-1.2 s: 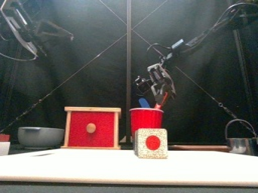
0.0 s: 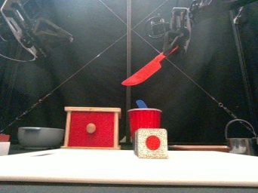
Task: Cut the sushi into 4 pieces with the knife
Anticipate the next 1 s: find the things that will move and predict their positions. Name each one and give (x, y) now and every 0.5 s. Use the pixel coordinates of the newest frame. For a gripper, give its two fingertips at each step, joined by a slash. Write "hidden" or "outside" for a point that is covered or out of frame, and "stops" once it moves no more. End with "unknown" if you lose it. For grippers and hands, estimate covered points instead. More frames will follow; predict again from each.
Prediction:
red plastic knife: (147, 71) (136, 71) (128, 65)
left gripper: (72, 37)/(71, 41) (72, 37)/(72, 41) (79, 43)/(82, 54)
right gripper: (164, 55)/(167, 56) (158, 59)/(161, 61) (154, 57)/(157, 60)

